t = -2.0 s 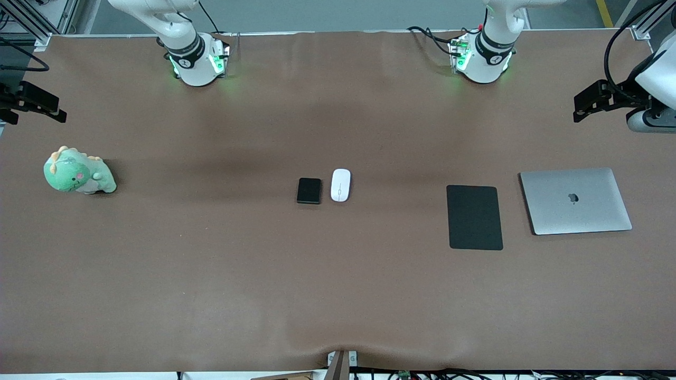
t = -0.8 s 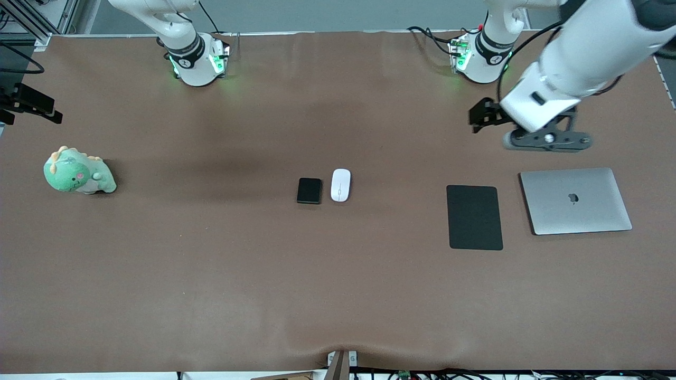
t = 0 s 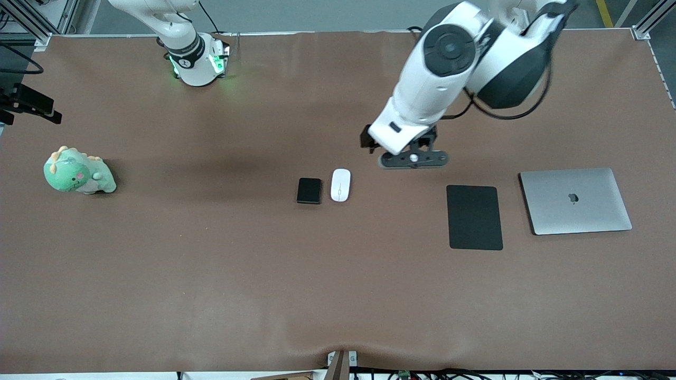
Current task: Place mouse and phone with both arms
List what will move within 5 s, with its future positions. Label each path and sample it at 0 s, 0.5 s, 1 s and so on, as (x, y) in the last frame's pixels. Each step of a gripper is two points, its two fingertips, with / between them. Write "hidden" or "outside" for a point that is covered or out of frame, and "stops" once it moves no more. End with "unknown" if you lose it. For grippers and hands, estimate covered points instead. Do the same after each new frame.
white computer mouse: (340, 185) (340, 185) (340, 185) (340, 185) (340, 185) (340, 185) (340, 185) (340, 185) (341, 185) (353, 195) (399, 213)
robot's left gripper: (373, 150)/(411, 149) (340, 165)/(373, 164) (330, 176)/(360, 177) (324, 178)/(352, 181) (321, 183)/(348, 185) (327, 188)/(354, 190) (327, 188)/(354, 189) (332, 187)/(351, 187) (333, 188)/(350, 189) (340, 196)/(360, 195) (384, 216)/(405, 212)
robot's right gripper: (15, 121)/(59, 120) (15, 121)/(59, 120) (15, 121)/(59, 120) (17, 123)/(62, 122) (25, 128)/(69, 126) (38, 138)/(79, 134) (49, 149)/(88, 144) (76, 164)/(111, 157) (99, 177)/(134, 170) (131, 183)/(165, 179) (162, 189)/(195, 188)

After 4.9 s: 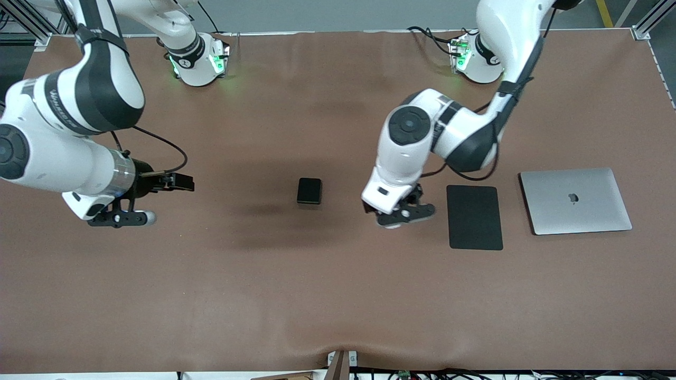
white computer mouse: (393, 211) (446, 224) (484, 223) (490, 215) (479, 212) stops
small black phone: (308, 191) (308, 191) (308, 191) (308, 191) (308, 191) (308, 191) (308, 191) (308, 191) (306, 192) (294, 195) (268, 197)
robot's left gripper: (377, 214)/(398, 209) (430, 231)/(451, 226) (473, 221)/(495, 223) (480, 211)/(500, 215) (469, 207)/(487, 211) (467, 211)/(484, 215) (469, 214)/(489, 218) (467, 215)/(494, 220) (476, 222)/(506, 227) (495, 219)/(528, 222) (515, 210)/(552, 211)
robot's right gripper: (159, 188)/(193, 187) (185, 193)/(218, 192) (226, 195)/(258, 195) (254, 198)/(283, 198) (276, 200)/(304, 200) (288, 197)/(315, 197) (293, 194)/(320, 195) (295, 192)/(321, 194) (299, 191)/(320, 193) (283, 194)/(305, 198) (256, 196)/(279, 200)

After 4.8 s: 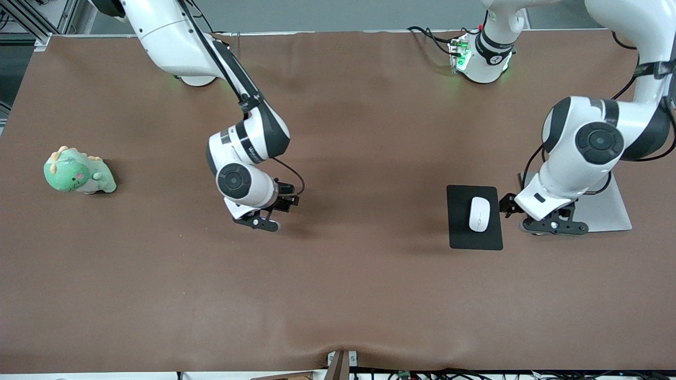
small black phone: (280, 197) (250, 196) (210, 193) (188, 189) (165, 186) (154, 185) stops
robot's left gripper: (509, 215)/(545, 218) (529, 195)/(568, 194) (564, 137)/(607, 138) (577, 104)/(624, 108) (577, 103)/(624, 106) (574, 113)/(619, 115) (570, 121)/(614, 122) stops
robot's right gripper: (267, 195)/(290, 200) (238, 194)/(261, 200) (199, 193)/(221, 197) (178, 188)/(199, 192) (155, 186)/(176, 188) (143, 185)/(164, 186) (144, 183)/(164, 183) (141, 182)/(165, 182) (124, 193)/(150, 192) (114, 220)/(143, 215) (78, 237)/(112, 230)

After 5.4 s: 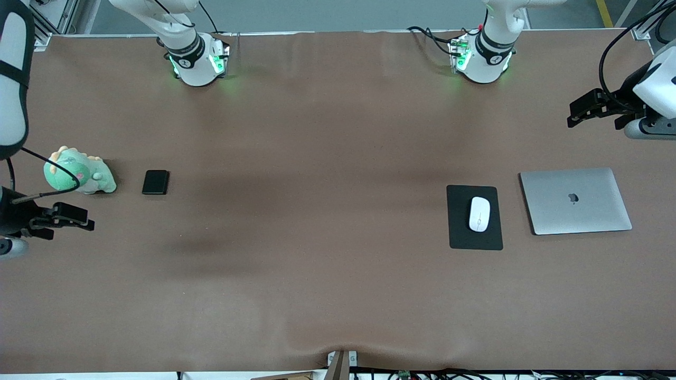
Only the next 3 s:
robot's right gripper: (53, 235)/(91, 227) (31, 185)/(75, 176) (26, 142)/(71, 132) (34, 118)/(79, 109) stops

